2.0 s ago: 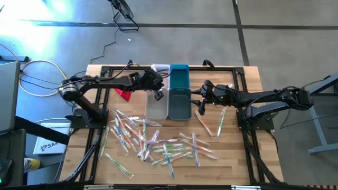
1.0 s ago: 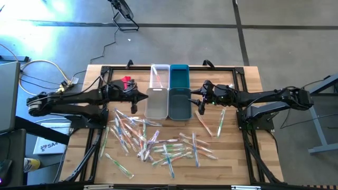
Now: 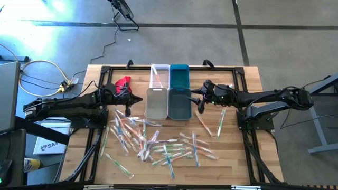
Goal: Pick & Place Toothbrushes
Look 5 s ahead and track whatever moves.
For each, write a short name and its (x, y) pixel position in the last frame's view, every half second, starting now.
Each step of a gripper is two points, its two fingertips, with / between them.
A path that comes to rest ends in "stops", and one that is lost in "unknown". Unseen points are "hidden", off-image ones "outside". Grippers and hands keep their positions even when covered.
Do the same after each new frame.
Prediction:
robot's right gripper: (189, 98)/(191, 92) (189, 98)/(191, 92) (189, 99)/(191, 92) (189, 99)/(191, 92) (189, 99)/(191, 92) (189, 99)/(191, 92) (189, 99)/(191, 92) (188, 97)/(191, 91) (189, 99)/(191, 93) (195, 111)/(198, 106) (197, 118)/(200, 114)

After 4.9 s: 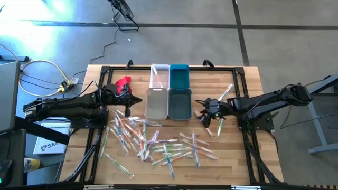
wrapped orange toothbrush: (204, 123) (204, 123) (204, 123) (204, 123) (203, 120) (201, 113) (198, 102) (195, 91) (190, 85) (181, 86) (171, 87)
robot's left gripper: (142, 100)/(142, 101) (142, 100)/(142, 101) (142, 100)/(142, 100) (142, 100)/(142, 100) (142, 100)/(142, 100) (142, 100)/(142, 100) (144, 96)/(144, 96) (144, 90)/(144, 91) (143, 86)/(144, 86) (146, 80)/(148, 84) (157, 81)/(158, 85)
robot's right gripper: (197, 118)/(200, 113) (201, 120)/(206, 116) (203, 126)/(208, 123) (205, 126)/(208, 123) (206, 124)/(206, 124) (205, 117)/(205, 117) (204, 103)/(204, 102) (195, 93)/(195, 93) (190, 88)/(190, 87) (180, 87)/(180, 86) (170, 90)/(170, 90)

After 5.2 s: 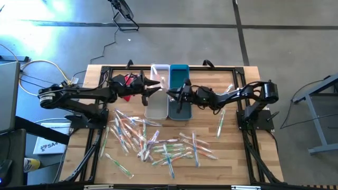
wrapped orange toothbrush: (166, 89) (167, 90) (167, 90) (165, 88) (160, 78) (156, 71) (154, 71) (154, 72) (153, 72) (156, 74) (159, 76)
robot's left gripper: (161, 83)/(161, 87) (166, 85)/(166, 90) (166, 87)/(166, 89) (166, 88)/(166, 88) (159, 74)/(159, 74) (149, 63)/(149, 63) (153, 67)/(153, 67) (153, 68)/(153, 69) (151, 67)/(152, 68) (153, 64)/(156, 67) (159, 70)/(161, 74)
robot's right gripper: (168, 92)/(168, 92) (168, 93)/(168, 93) (168, 92)/(168, 92) (168, 94)/(169, 92) (173, 89)/(179, 82) (175, 95)/(182, 88) (174, 96)/(181, 89) (175, 93)/(182, 86) (174, 90)/(181, 83) stops

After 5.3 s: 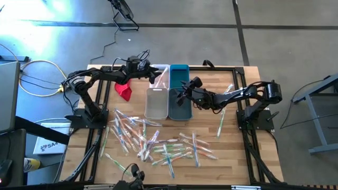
robot's left gripper: (159, 70)/(161, 74) (158, 72)/(161, 75) (158, 73)/(160, 77) (154, 78)/(156, 82) (157, 85)/(158, 90) (160, 92)/(161, 98) (161, 96)/(161, 102) (162, 100)/(162, 107) (161, 109)/(160, 115) (160, 121)/(157, 128) (157, 125)/(156, 133)
robot's right gripper: (175, 88)/(181, 82) (175, 89)/(181, 82) (175, 89)/(181, 83) (175, 90)/(181, 83) (176, 91)/(182, 84) (176, 94)/(182, 87) (176, 98)/(182, 91) (176, 105)/(181, 98) (176, 114)/(181, 106) (176, 126)/(180, 118) (181, 139)/(183, 131)

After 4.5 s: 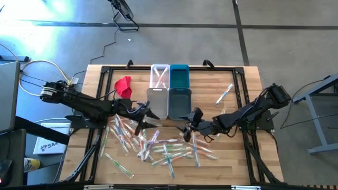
robot's left gripper: (160, 121)/(157, 128) (157, 125)/(156, 133) (157, 123)/(156, 131) (152, 114)/(151, 123) (147, 108)/(147, 117) (147, 109)/(147, 118) (147, 110)/(147, 118) (147, 112)/(147, 119) (149, 113)/(149, 121) (151, 116)/(151, 123) (152, 117)/(152, 124)
robot's right gripper: (176, 126)/(180, 118) (181, 139)/(183, 131) (184, 142)/(186, 134) (179, 126)/(181, 118) (177, 119)/(179, 111) (178, 127)/(179, 118) (181, 137)/(182, 129) (189, 137)/(193, 130) (192, 133)/(197, 127) (193, 137)/(198, 132) (192, 137)/(198, 132)

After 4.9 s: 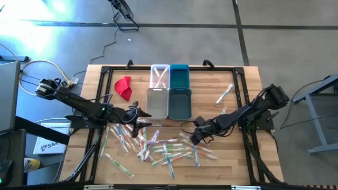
wrapped blue toothbrush: (195, 150) (195, 150) (199, 150) (198, 135) (192, 122) (189, 121) (187, 122) (185, 125) stops
robot's left gripper: (152, 117)/(152, 124) (152, 117)/(152, 124) (152, 117)/(152, 124) (152, 117)/(152, 124) (154, 114)/(154, 122) (157, 113)/(157, 120) (166, 117)/(166, 122) (174, 120)/(174, 124) (178, 119)/(178, 124) (184, 123)/(184, 127) (184, 127)/(183, 131)
robot's right gripper: (192, 137)/(198, 132) (192, 135)/(195, 133) (192, 133)/(192, 133) (190, 124)/(190, 124) (189, 115)/(189, 115) (189, 114)/(189, 114) (185, 115)/(185, 115) (184, 117)/(184, 117) stops

